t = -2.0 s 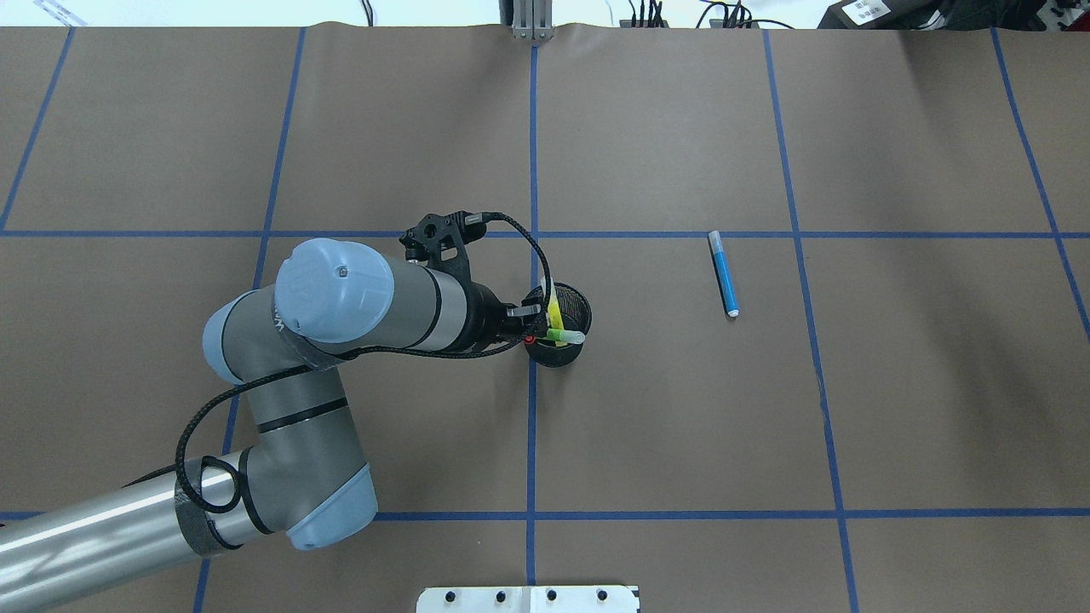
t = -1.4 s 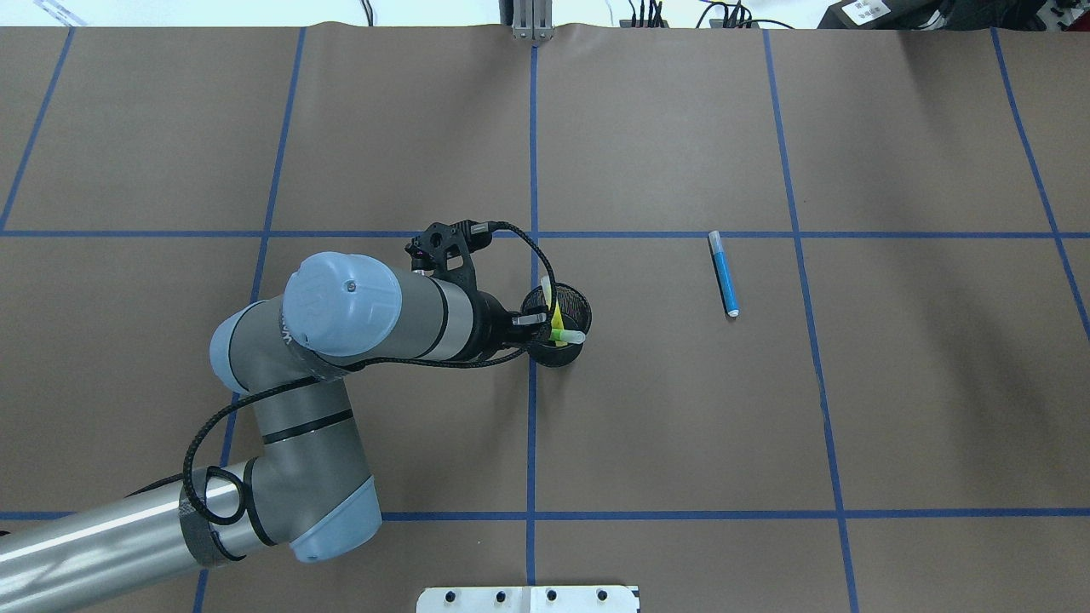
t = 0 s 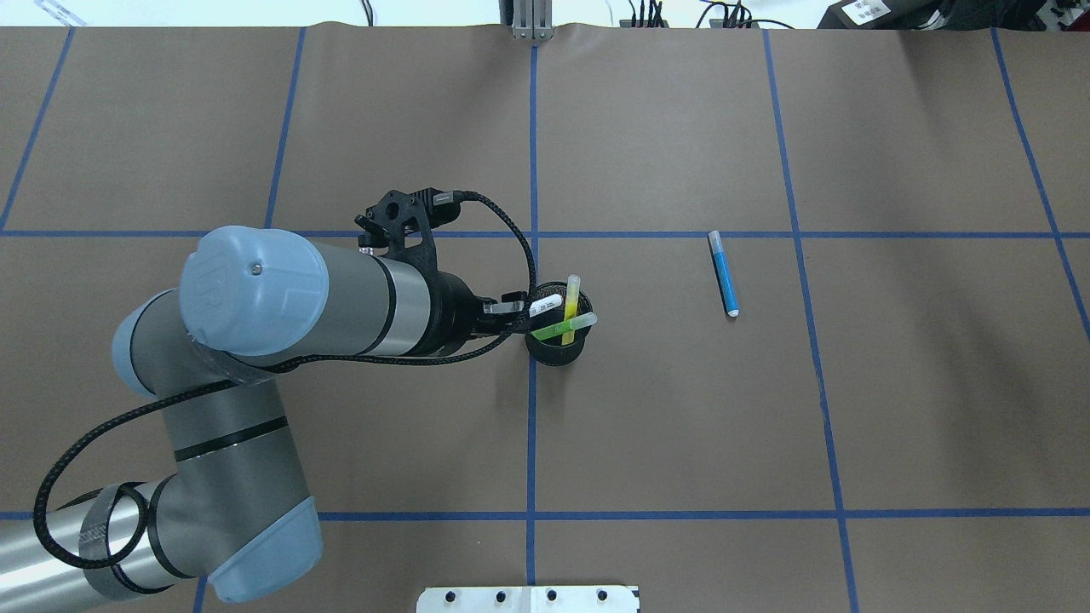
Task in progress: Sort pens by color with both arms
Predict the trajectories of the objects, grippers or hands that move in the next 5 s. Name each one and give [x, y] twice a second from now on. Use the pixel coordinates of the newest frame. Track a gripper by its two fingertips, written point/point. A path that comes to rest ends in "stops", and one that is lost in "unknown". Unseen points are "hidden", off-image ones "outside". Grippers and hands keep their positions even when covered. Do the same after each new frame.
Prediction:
red and white marker: [531, 312] [540, 273] [561, 228] [601, 216] [625, 231] [638, 249] [653, 245] [659, 242] hidden hidden [654, 262]
robot's left gripper: [512, 326]/[525, 324] [522, 291]/[536, 288] [556, 239]/[570, 235] [596, 223]/[609, 220] [619, 228]/[632, 226] [634, 249]/[647, 248] [649, 252]/[661, 250] [658, 246]/[671, 244] [647, 243]/[692, 237] [639, 212]/[715, 208] [557, 178]/[632, 174]
robot's right gripper: outside [1058, 72]/outside [891, 72]/[967, 105] [856, 88]/[932, 108] [892, 94]/[968, 99] [917, 102]/[992, 103] [925, 102]/[1001, 103] [927, 101]/[1003, 102] [926, 100]/[1002, 101] [929, 94]/[1006, 95] [928, 88]/[1005, 90]

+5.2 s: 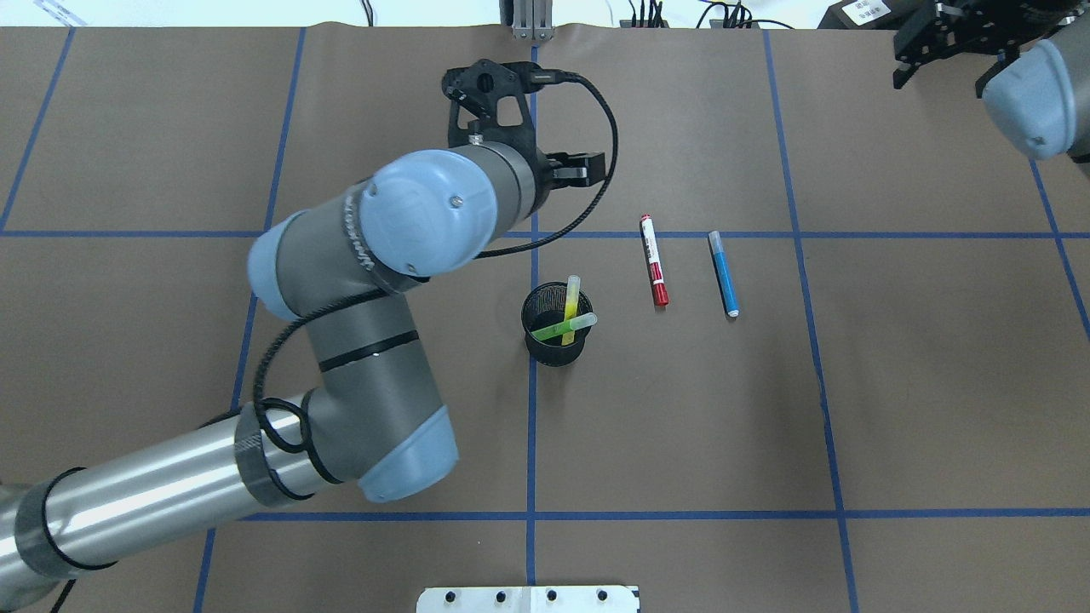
robot's left gripper: [512, 168]/[586, 164] [421, 165]/[493, 163] [365, 182]/[433, 181] [304, 193]/[372, 195] [226, 202]/[292, 204] [161, 200]/[229, 206] [113, 184]/[183, 194] [91, 176]/[161, 187] [89, 173]/[159, 185] stops
robot's right gripper: [900, 84]/[977, 91] [746, 106]/[817, 139] [665, 162]/[715, 215] [644, 198]/[666, 258] [623, 229]/[639, 288] [614, 254]/[636, 306] [598, 290]/[622, 335] [591, 310]/[615, 345] [588, 291]/[611, 323] [612, 277]/[630, 310] [602, 286]/[618, 319]

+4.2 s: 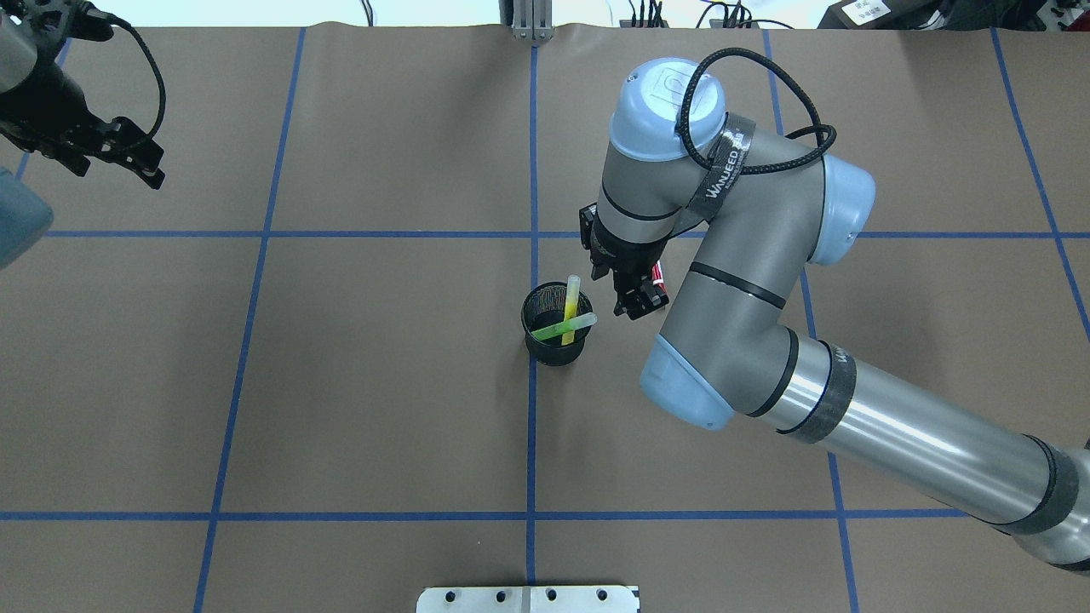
green highlighter: [564, 325] [564, 325] [564, 325] [564, 325] [564, 325] [564, 325] [562, 332] [560, 342] [557, 353] stops
yellow highlighter: [571, 310] [571, 310] [571, 310] [570, 310] [569, 310] [568, 310] [559, 321] [546, 337] [533, 353] stops
black mesh pen cup: [557, 324] [557, 324] [557, 324] [557, 324] [557, 324] [557, 324] [552, 332] [545, 345] [538, 357] stops
robot's left gripper: [88, 171]/[157, 183] [90, 168]/[159, 181] [95, 164]/[164, 178] [98, 159]/[167, 172] [89, 153]/[159, 166] [91, 151]/[160, 164] [96, 147]/[166, 161] [94, 147]/[163, 160] [91, 147]/[161, 160] [85, 145]/[156, 158] [81, 147]/[153, 159]
robot's right gripper: [600, 279]/[621, 311] [610, 282]/[626, 316] [596, 285]/[610, 318] [591, 299]/[606, 332] [587, 311]/[600, 339] [577, 311]/[591, 338] [583, 319]/[596, 346] [580, 324]/[588, 339] [578, 323]/[585, 338] [570, 316]/[582, 342] [564, 323]/[576, 348]

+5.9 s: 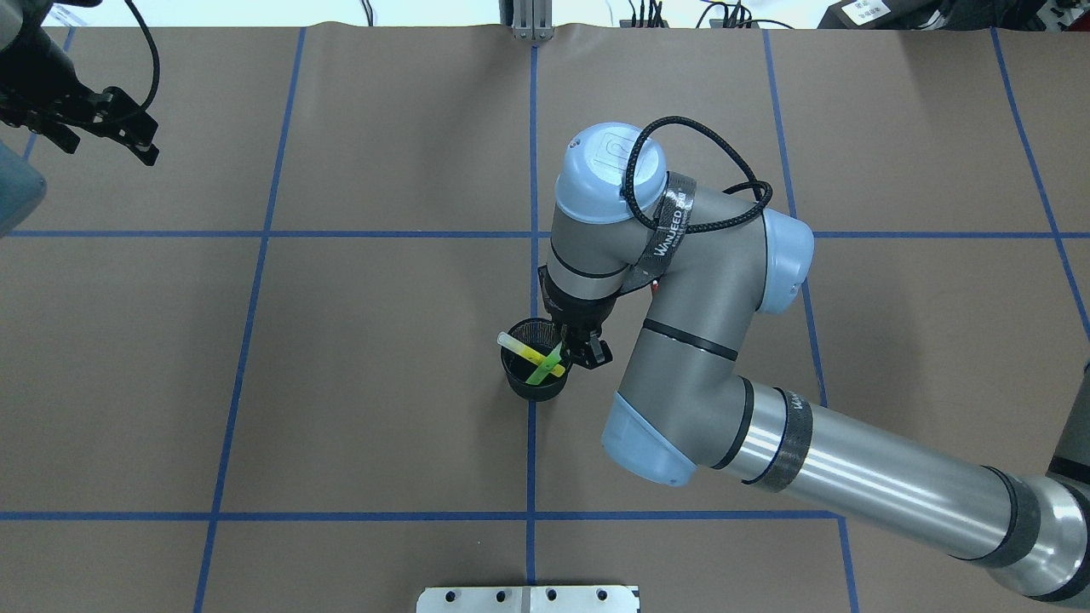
green highlighter: [552, 358] [547, 358] [547, 355] [573, 314] [611, 245] [668, 152] [632, 141] [618, 156] [627, 167] [621, 190] [616, 209]
robot's left gripper: [77, 147]/[151, 160] [77, 147]/[151, 159] [76, 146]/[150, 159] [74, 146]/[148, 158] [63, 140]/[140, 152] [52, 133]/[131, 144] [41, 131]/[125, 142] [34, 131]/[119, 141] [28, 133]/[115, 143] stops
robot's right gripper: [562, 342]/[568, 353] [558, 342]/[563, 353] [563, 331]/[569, 343] [599, 301]/[605, 313] [637, 227]/[642, 240] [691, 125]/[698, 138] [641, 123]/[649, 134] [603, 160]/[608, 172] [624, 164]/[625, 176] [622, 184]/[622, 196] [612, 209]/[612, 221]

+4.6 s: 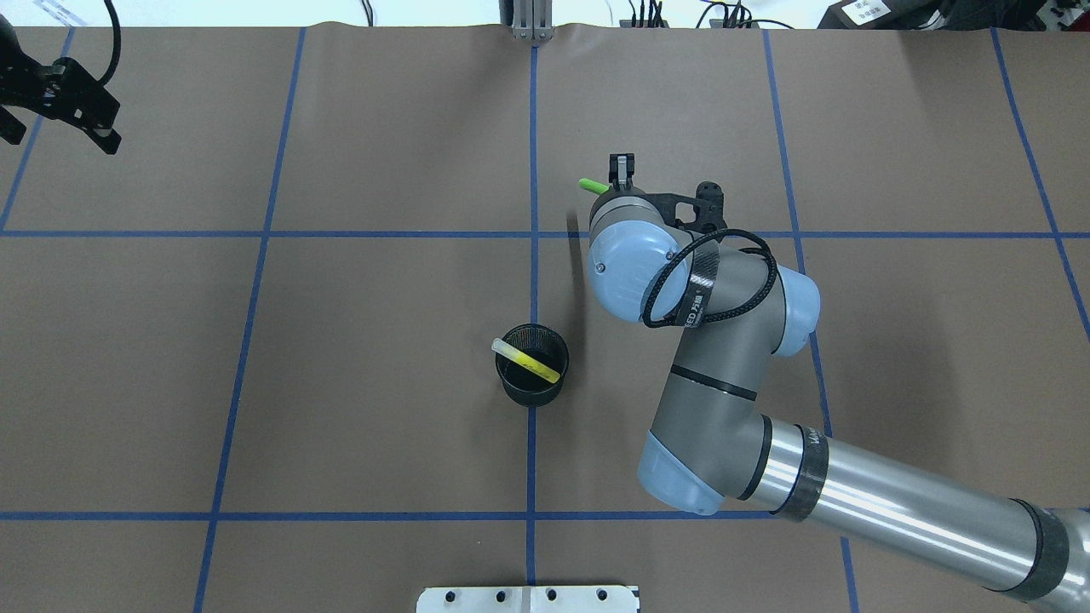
green highlighter: [618, 198] [615, 214] [611, 230] [607, 245] stops
robot's left gripper: [23, 137]/[111, 147] [23, 140]/[111, 150] [21, 144]/[109, 153] [22, 142]/[110, 151] [20, 139]/[109, 149] [49, 150]/[134, 156] [170, 192]/[243, 184] [257, 237]/[325, 220] [269, 243]/[336, 225] [282, 251]/[350, 232] [346, 285]/[411, 268]
robot's right gripper: [619, 190]/[619, 202] [611, 218]/[611, 230] [613, 233]/[613, 245] [609, 220]/[609, 257] [608, 217]/[608, 259] [616, 211]/[623, 254] [571, 221]/[590, 267] [543, 228]/[560, 278] [544, 233]/[558, 284] [649, 153]/[670, 204] [743, 100]/[769, 152]

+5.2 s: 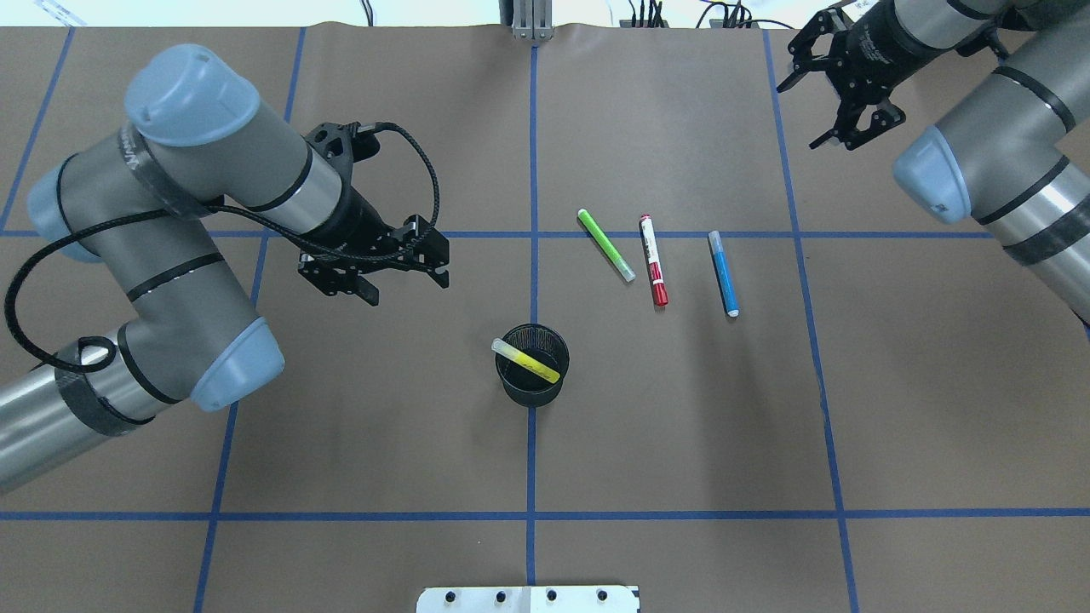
robot's left gripper: [382, 299]/[447, 283] [444, 327]/[504, 314] [469, 349]/[520, 339] [484, 362]/[521, 356] [490, 366]/[521, 361] [494, 366]/[518, 362] [497, 366]/[516, 362] [500, 364]/[513, 362] [501, 364]/[515, 361] [490, 356]/[519, 352] [490, 351]/[515, 347]
robot's right gripper: [784, 93]/[815, 144] [823, 117]/[887, 147] [808, 171]/[880, 177] [803, 218]/[874, 216] [801, 232]/[874, 234] [802, 229]/[875, 231] stops

